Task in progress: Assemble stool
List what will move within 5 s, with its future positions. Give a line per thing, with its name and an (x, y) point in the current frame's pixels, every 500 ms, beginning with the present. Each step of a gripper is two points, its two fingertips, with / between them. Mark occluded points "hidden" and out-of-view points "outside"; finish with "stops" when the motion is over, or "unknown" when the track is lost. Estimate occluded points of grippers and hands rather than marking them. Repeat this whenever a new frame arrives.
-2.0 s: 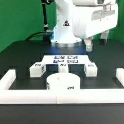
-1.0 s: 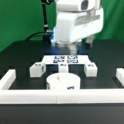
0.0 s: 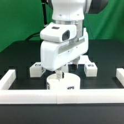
round white stool seat: (63, 83) (63, 83) (63, 83) (63, 83) (72, 83) (91, 84) (106, 84) (107, 85) stops
gripper: (61, 77)/(72, 70) (61, 79)/(72, 72) (62, 80)/(69, 74) (63, 79)/(68, 75) (67, 80)/(72, 76) (94, 81)/(97, 77) (113, 83)/(116, 79) (110, 83)/(114, 79) (109, 85)/(115, 78) (108, 85)/(115, 78) (108, 70)/(116, 64)

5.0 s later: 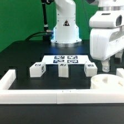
white tagged stool leg: (90, 69) (90, 69) (90, 69) (90, 69) (90, 69) (90, 69) (90, 69) (90, 69) (92, 69) (93, 64) (96, 58)
gripper: (108, 70)/(116, 64) (105, 71)/(119, 66) (89, 71)/(109, 68) (87, 67)/(108, 66) (86, 64)/(105, 63) (86, 66)/(105, 65) (84, 68)/(103, 66) (83, 71)/(101, 70) (87, 71)/(97, 71) (87, 71)/(97, 71) (90, 52)/(101, 51)

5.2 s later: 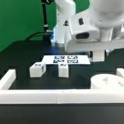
white tagged stool leg: (97, 55) (101, 55) (105, 55) (109, 56) (112, 63) (118, 63) (118, 61) (114, 63) (117, 66) (119, 71) (117, 71)
gripper: (92, 58)/(102, 57) (101, 44)/(113, 42) (102, 43)/(115, 41) (102, 50)/(115, 49) (106, 56)/(118, 55) (109, 62)/(121, 60) (109, 56)/(121, 55) (107, 58)/(120, 57) (110, 62)/(123, 61) (112, 65)/(123, 64) (110, 66)/(122, 65)

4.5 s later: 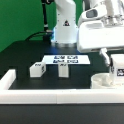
white tagged stool leg: (119, 71) (117, 71) (117, 71) (117, 71) (117, 71) (117, 71) (117, 71) (117, 71) (120, 71) (121, 72) (122, 73)
gripper: (112, 65)/(123, 64) (110, 66)/(122, 65) (107, 68)/outside (104, 68)/outside (108, 67)/outside (101, 73)/outside (104, 70)/outside (108, 70)/outside (114, 69)/outside (114, 70)/outside (121, 70)/outside

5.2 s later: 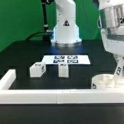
gripper: (122, 70)/outside (120, 68)/outside (118, 56)/outside (116, 58)/outside (119, 59)/outside outside outside outside (123, 73)/outside (121, 72)/outside (117, 73)/outside

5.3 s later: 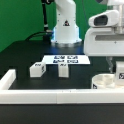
white tagged stool leg: (122, 75) (121, 74) (119, 74) stops
gripper: (116, 72)/outside (115, 71)/outside (118, 70)/outside (120, 71)/(121, 74) outside/(120, 74) outside/(123, 71) outside (123, 51)/outside (119, 54)/outside (112, 60)/outside (111, 67)/outside

